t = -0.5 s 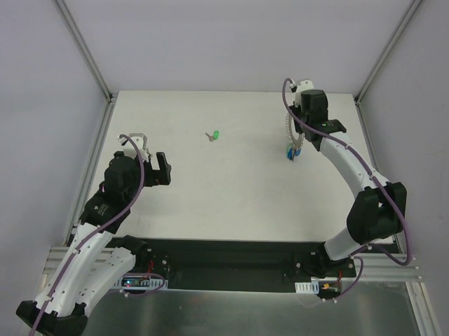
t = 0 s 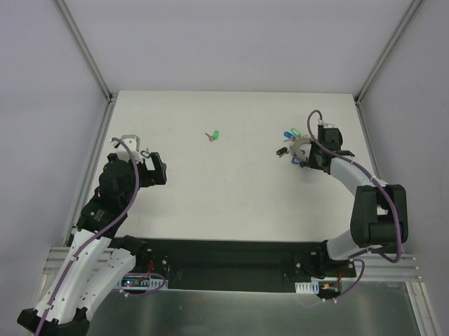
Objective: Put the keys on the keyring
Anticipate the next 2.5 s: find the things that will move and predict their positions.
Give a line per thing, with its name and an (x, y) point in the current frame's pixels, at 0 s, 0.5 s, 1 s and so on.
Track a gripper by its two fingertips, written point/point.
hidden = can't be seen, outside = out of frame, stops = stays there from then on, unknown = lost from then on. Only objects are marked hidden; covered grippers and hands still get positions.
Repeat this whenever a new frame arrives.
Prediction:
large metal keyring disc with tagged keys: (305, 150) (309, 157) stops
robot's left gripper: (137, 163)/(165, 163) (136, 163)/(164, 163) (116, 166)/(144, 158) (99, 170)/(126, 160) (100, 170)/(128, 161) unknown
robot's right gripper: (313, 163)/(313, 163) (316, 166)/(332, 174) (343, 147)/(365, 162) (353, 156)/(376, 171) (354, 174)/(382, 187) unknown

